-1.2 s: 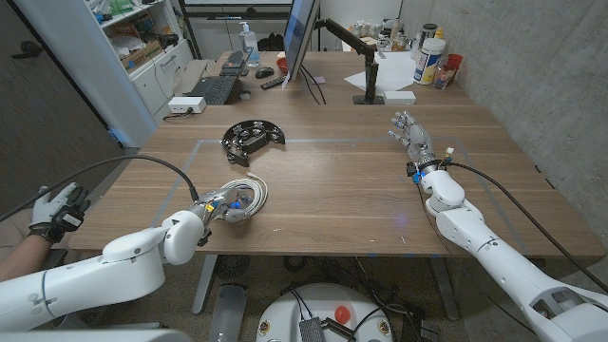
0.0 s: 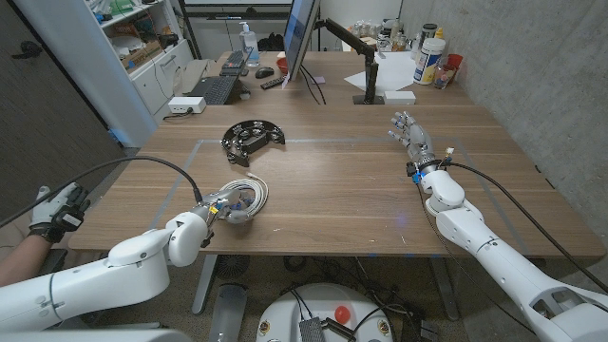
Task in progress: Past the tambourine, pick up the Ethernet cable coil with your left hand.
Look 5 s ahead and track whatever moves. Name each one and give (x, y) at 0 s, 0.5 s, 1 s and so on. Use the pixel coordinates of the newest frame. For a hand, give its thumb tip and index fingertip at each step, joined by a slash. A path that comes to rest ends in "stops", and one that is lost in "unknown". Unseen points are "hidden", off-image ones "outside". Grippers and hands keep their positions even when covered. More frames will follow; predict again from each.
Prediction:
white Ethernet cable coil: (243, 198) (245, 197) (246, 197) (244, 198) (242, 198) (241, 195) (240, 192) (240, 191) (241, 189) (241, 187) (242, 184)

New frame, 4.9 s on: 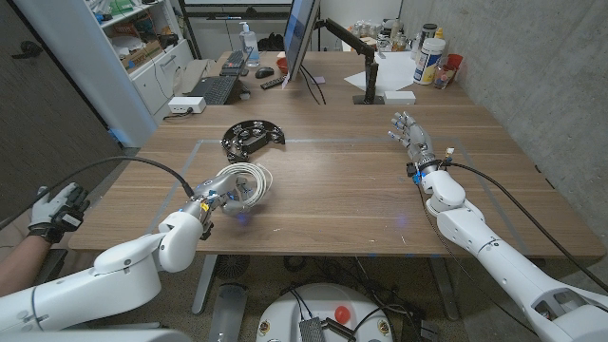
white Ethernet cable coil: (241, 184) (242, 182) (242, 179) (241, 175) (239, 173) (238, 169) (238, 162) (238, 156) (238, 149) (238, 146) (237, 144)
left robot hand: (247, 207)/(246, 194) (248, 205)/(247, 191) (248, 202)/(247, 188) (247, 199)/(247, 186) (246, 197)/(246, 183) (245, 193)/(245, 178) (246, 187)/(245, 173) (246, 181)/(246, 166) (246, 175)/(246, 160) stops

